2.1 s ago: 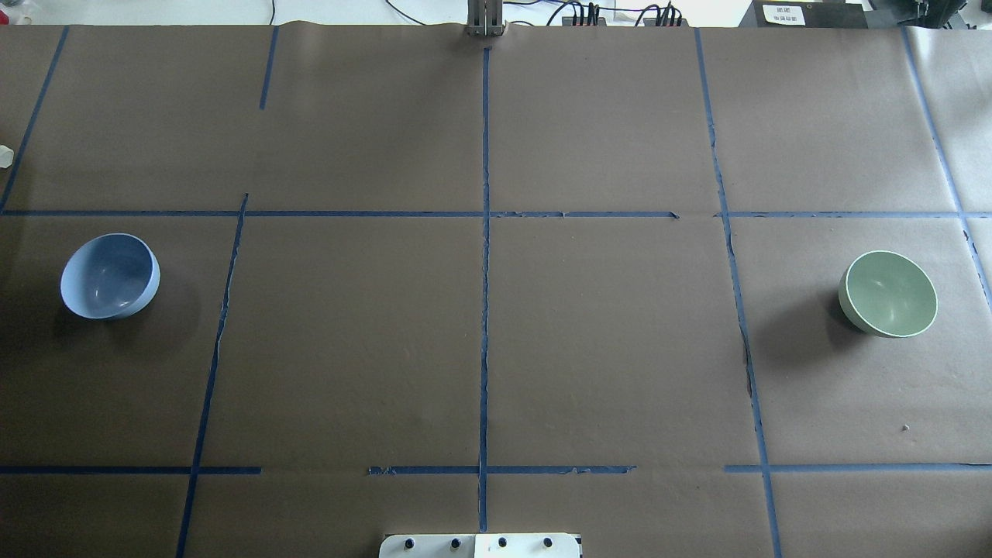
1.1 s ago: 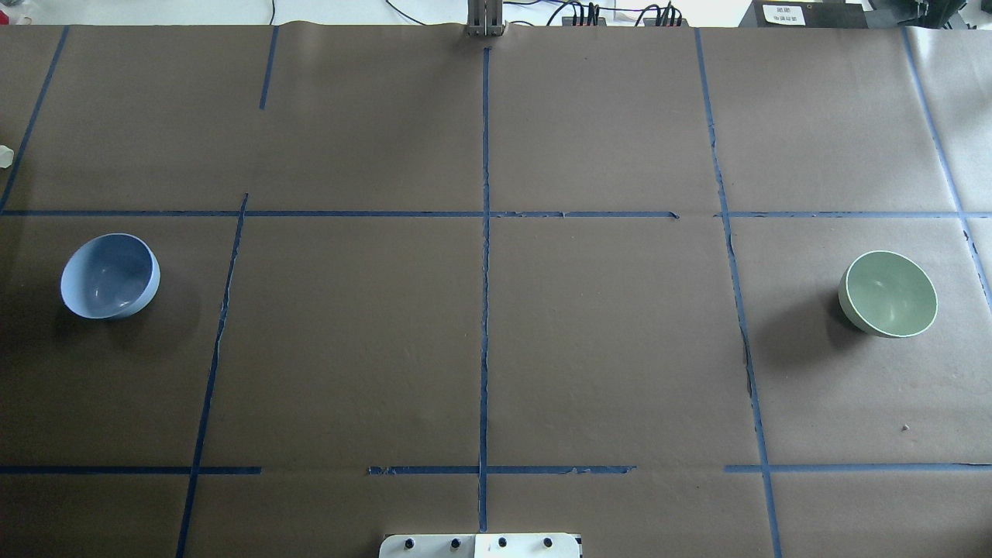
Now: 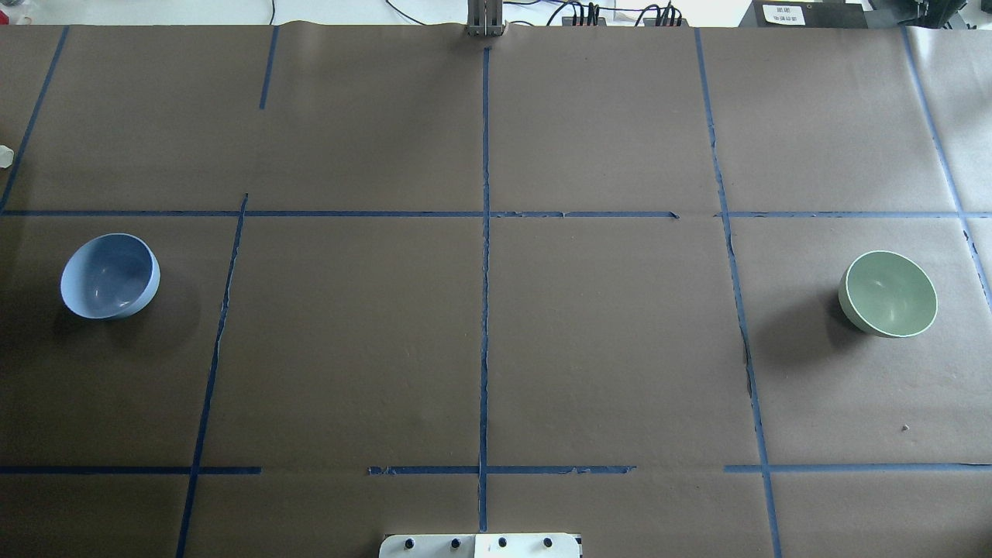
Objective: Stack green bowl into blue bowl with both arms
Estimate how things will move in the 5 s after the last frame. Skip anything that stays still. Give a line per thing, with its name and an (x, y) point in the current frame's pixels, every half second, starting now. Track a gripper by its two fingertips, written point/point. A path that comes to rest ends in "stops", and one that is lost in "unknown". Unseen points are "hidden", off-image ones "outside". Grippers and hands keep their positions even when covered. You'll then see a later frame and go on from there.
blue bowl: (110, 276) (110, 276) (110, 276) (110, 276) (116, 272) (207, 213) (396, 227) (484, 278) (487, 286) stops
robot's left gripper: outside outside (30, 272)/(82, 265) (68, 293)/(102, 289) (80, 286)/(82, 286) (163, 222)/(166, 221) (367, 254)/(370, 252) (444, 296)/(446, 296) (433, 305)/(457, 297) (369, 261)/(426, 236) (284, 224)/(346, 203)
robot's right gripper: outside outside outside outside outside outside outside outside outside outside (946, 265)/outside

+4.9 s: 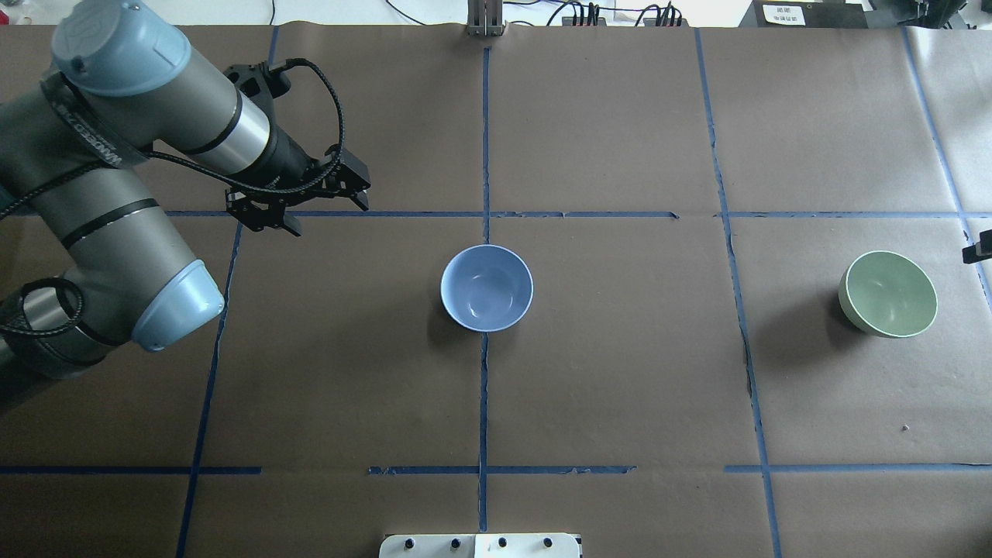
green bowl: (888, 295) (888, 295) (888, 295) (882, 292) (840, 266) (742, 227) (629, 233) (535, 262) (499, 268) (488, 273) (487, 278)
robot's left gripper: (300, 229)/(361, 206) (221, 209)/(286, 198) (186, 204)/(251, 197) (160, 193)/(226, 188) (144, 181)/(211, 175) (131, 184)/(198, 179) (79, 187)/(147, 192) (17, 170)/(86, 183) outside/(66, 177) outside/(60, 182) outside/(59, 183)
robot's right gripper: (963, 258)/outside (917, 292)/(971, 303) (916, 302)/(959, 310) (913, 311)/(921, 312) (875, 282)/(878, 283) (776, 239)/(778, 240) (653, 247)/(655, 248) (574, 281)/(577, 282) (540, 286)/(543, 287) (527, 286)/(529, 287) (514, 282)/(539, 288)

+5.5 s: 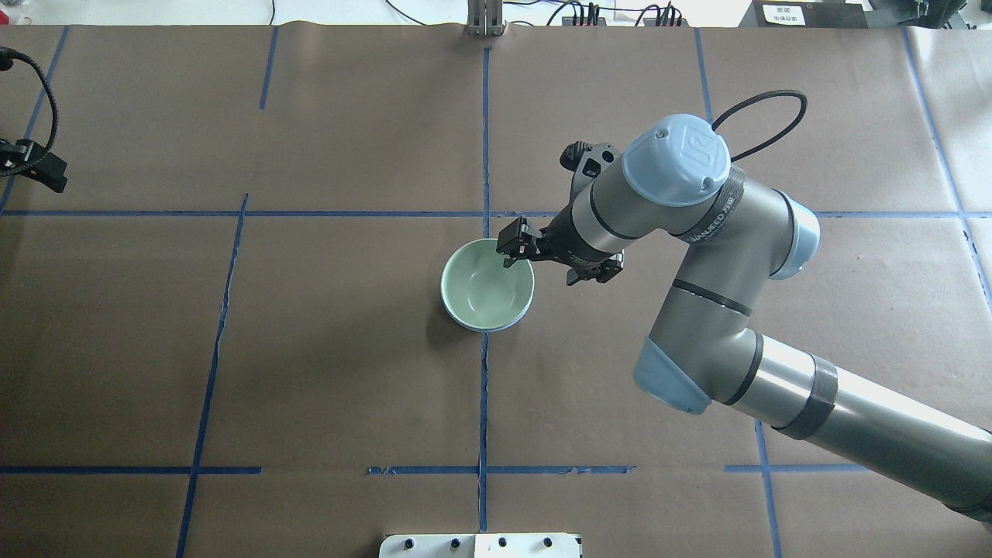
robot's left gripper: outside/(58, 184) outside/(26, 186) outside outside outside outside outside outside outside stops
robot's right gripper: (510, 262)/(566, 278) (600, 219)/(660, 231) (755, 189)/(817, 184) (934, 202)/outside outside outside outside outside stops

